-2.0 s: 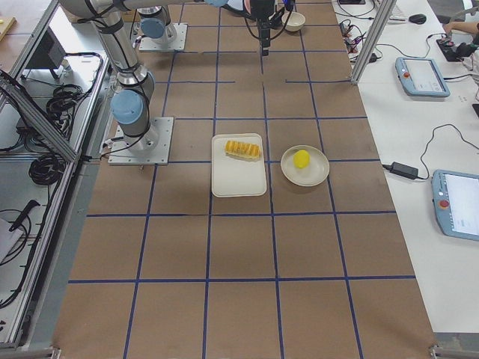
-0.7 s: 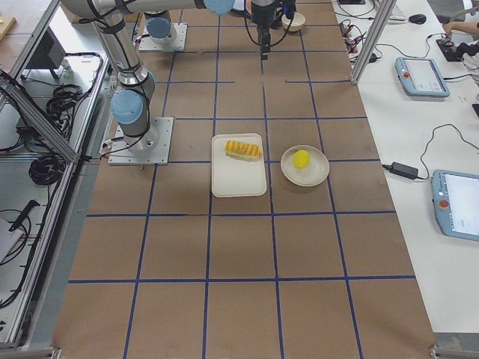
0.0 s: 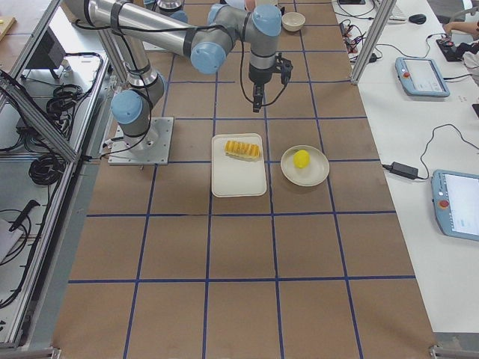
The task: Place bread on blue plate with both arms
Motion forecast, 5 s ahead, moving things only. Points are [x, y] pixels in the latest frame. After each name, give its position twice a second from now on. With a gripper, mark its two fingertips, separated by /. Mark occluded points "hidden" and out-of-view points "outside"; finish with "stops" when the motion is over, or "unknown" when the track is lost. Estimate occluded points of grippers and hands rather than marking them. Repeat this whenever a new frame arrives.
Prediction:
striped yellow bread: [242, 150] [242, 150] [242, 150] [242, 150] [242, 150] [242, 150] [243, 150] [243, 150] [244, 148] [250, 135] [257, 109]
blue plate: [235, 2] [235, 2] [235, 2] [235, 2] [235, 2] hidden hidden hidden hidden [251, 12] [251, 34]
black robot gripper: [256, 112]/[257, 105] [252, 128]/[254, 121] [248, 144]/[250, 136] [246, 151]/[249, 144] [241, 156]/[244, 148] [238, 157]/[241, 148] [237, 155]/[240, 148] [239, 154]/[241, 147] [241, 151]/[243, 145] [247, 138]/[247, 132] [255, 112]/[254, 106]

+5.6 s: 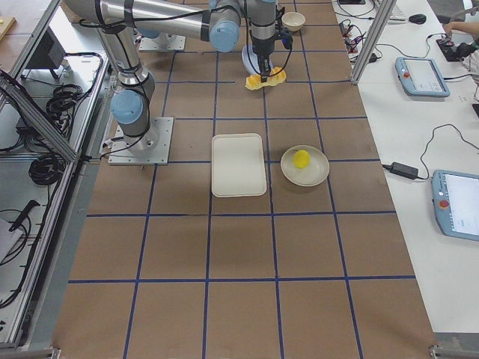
striped yellow bread: [266, 79] [265, 74] [264, 68] [262, 64] [261, 64] [258, 69] [256, 74] stops
blue plate: [251, 59] [249, 68] [249, 73] stops
black robot gripper: [264, 82]/[263, 76] [264, 77]/[262, 71] [262, 71]/[260, 66] [261, 67]/[259, 62] [260, 67]/[258, 62] [258, 72]/[256, 66] [256, 77]/[254, 71] [257, 78]/[254, 72] [260, 76]/[257, 69] [266, 69]/[264, 63] [269, 63]/[267, 57]

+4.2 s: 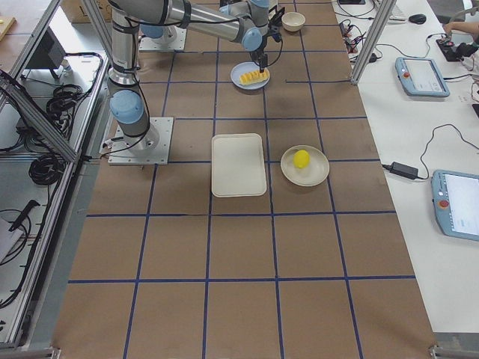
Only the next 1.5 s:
black robot gripper: [262, 73]/[260, 66] [269, 67]/[267, 61] [268, 59]/[267, 54] [268, 53]/[267, 48]

